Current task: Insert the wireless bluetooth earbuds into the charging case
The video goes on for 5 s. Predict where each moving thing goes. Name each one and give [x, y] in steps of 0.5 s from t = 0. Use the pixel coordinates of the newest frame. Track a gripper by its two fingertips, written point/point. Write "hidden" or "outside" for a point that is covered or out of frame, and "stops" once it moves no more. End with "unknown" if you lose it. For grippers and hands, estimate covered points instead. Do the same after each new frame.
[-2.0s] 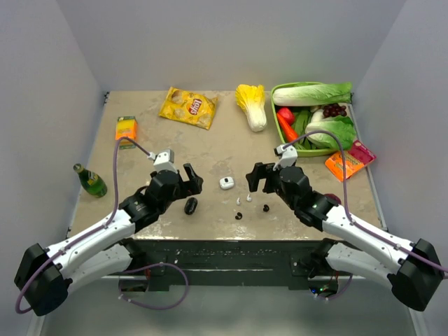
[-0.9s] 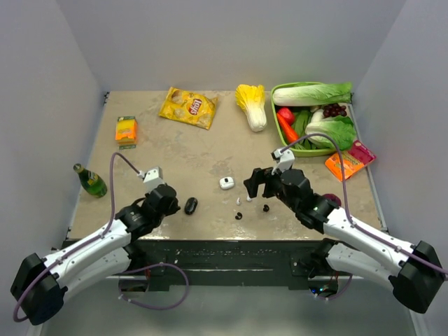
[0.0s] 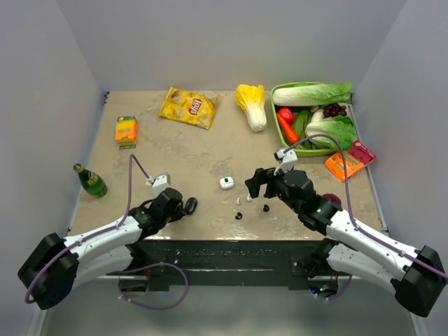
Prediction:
black charging case: [190, 206] [196, 205] [202, 202] [204, 200] [205, 200] [206, 200] [206, 200] hidden [206, 197] hidden hidden
robot's left gripper: [182, 209]/[182, 209] [188, 210]/[188, 210] [197, 206]/[197, 206] [194, 202]/[197, 202] [198, 208]/[198, 208] [206, 211]/[206, 211] [208, 205]/[208, 205] [209, 195]/[211, 195] [185, 195]/[207, 198] [190, 192]/[212, 200] [193, 193]/[214, 202]

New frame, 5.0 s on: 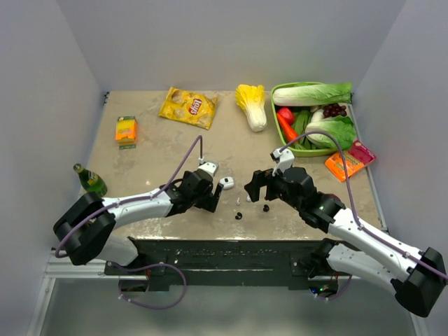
black charging case: hidden hidden hidden hidden hidden hidden [208, 190] [215, 190] [218, 194] stops
robot's left gripper: [194, 193]/[215, 202] [193, 192]/[213, 200] [196, 191]/[213, 200] [197, 191]/[214, 200] [199, 193]/[214, 200] [197, 189]/[213, 196] [203, 186]/[217, 196] [211, 182]/[223, 198] [214, 185]/[226, 202] stops
robot's right gripper: [245, 186]/[267, 179] [245, 186]/[266, 179] [245, 186]/[266, 179] [245, 186]/[266, 179] [245, 186]/[266, 179] [243, 182]/[264, 175] [235, 167]/[259, 158] [225, 175]/[246, 162] [214, 192]/[231, 177] [215, 194]/[232, 182] [216, 192]/[234, 181]

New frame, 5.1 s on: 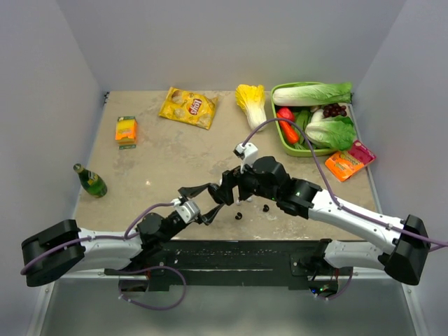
black charging case: [216, 193] [216, 190] [216, 191] [216, 191] [217, 191] [219, 192] [221, 191] [222, 200] hidden hidden [212, 203]
robot's left gripper: [212, 184]/[225, 201] [210, 183]/[224, 199] [210, 183]/[224, 199] [211, 183]/[224, 200] [211, 184]/[224, 200] [212, 183]/[226, 199] [207, 182]/[226, 201] [213, 194]/[226, 214] [221, 197]/[231, 218] [224, 195]/[231, 213] [226, 194]/[232, 210]
robot's right gripper: [217, 192]/[234, 181] [221, 188]/[239, 178] [218, 187]/[229, 180] [219, 185]/[224, 182] [222, 184]/[223, 184] [225, 184]/[225, 184] [226, 182]/[226, 182] [227, 189]/[227, 189] [232, 190]/[232, 189] stops

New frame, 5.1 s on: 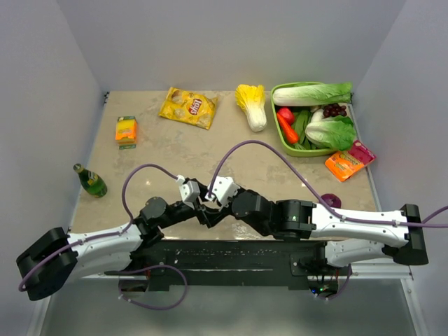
black charging case: [212, 203] [211, 204] [211, 203] [219, 196] [206, 191] [203, 189] stops
robot's left gripper: [226, 193]/[232, 210] [229, 200]/[231, 206] [229, 199]/[232, 205] [221, 198]/[223, 204] [207, 190]/[209, 196] stops
robot's right gripper: [229, 192]/[229, 192] [228, 193]/[228, 193] [224, 197]/[230, 188] [233, 177]/[252, 164] [257, 200]/[266, 199] [252, 204]/[262, 203] [243, 210]/[254, 209] [240, 217]/[248, 216] [238, 214]/[246, 213] [238, 211]/[244, 210] [236, 212]/[247, 209]

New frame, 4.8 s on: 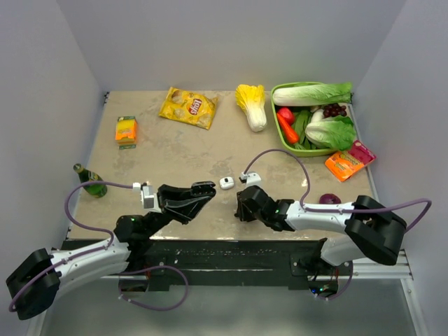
black charging case: [204, 188] [204, 188] [204, 188] [204, 188] [204, 188] [205, 188] [205, 188] [205, 188] [205, 188] [205, 188] [216, 202]
black earbud: [238, 215] [238, 215] [238, 216] [238, 216] [238, 214] [239, 213] [239, 213] hidden hidden hidden [240, 188]
robot's left gripper: [208, 189]/[210, 195] [208, 189]/[210, 195] [208, 189]/[210, 195] [208, 189]/[210, 195] [209, 189]/[211, 195] [209, 189]/[211, 196] [209, 189]/[211, 196] [209, 189]/[211, 196] [209, 189]/[212, 196] [210, 189]/[212, 196] [219, 202]/[220, 209]
robot's right gripper: [238, 211]/[244, 209] [237, 209]/[250, 205] [236, 219]/[236, 219] [239, 219]/[239, 219] [244, 213]/[244, 213] [244, 212]/[250, 211] [243, 212]/[249, 210] [239, 211]/[246, 209] [234, 210]/[240, 208] [240, 206]/[240, 206] [243, 186]/[243, 186]

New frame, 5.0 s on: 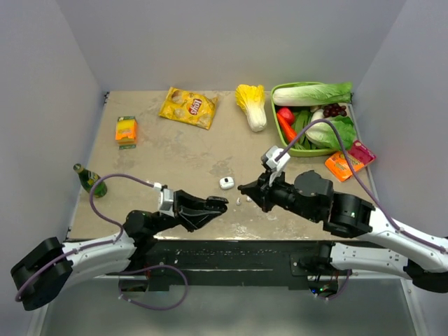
black charging case: [217, 204] [225, 222] [227, 220] [227, 217] [227, 216] [227, 216] [227, 216] [227, 216] [227, 216] stops
black earbud: [240, 188] [239, 218] [237, 222] hidden hidden hidden hidden hidden hidden hidden hidden
robot's left gripper: [220, 204]/[221, 211] [228, 224]/[227, 231] [231, 221]/[230, 228] [232, 219]/[231, 226] stops
robot's right gripper: [242, 187]/[242, 187] [241, 216]/[241, 216] [235, 225]/[235, 225] [232, 222]/[233, 222] [233, 219]/[233, 219] [235, 214]/[235, 214] [234, 216]/[234, 216] [234, 217]/[234, 217] [233, 219]/[233, 218] [233, 220]/[235, 215] [239, 213]/[244, 202]

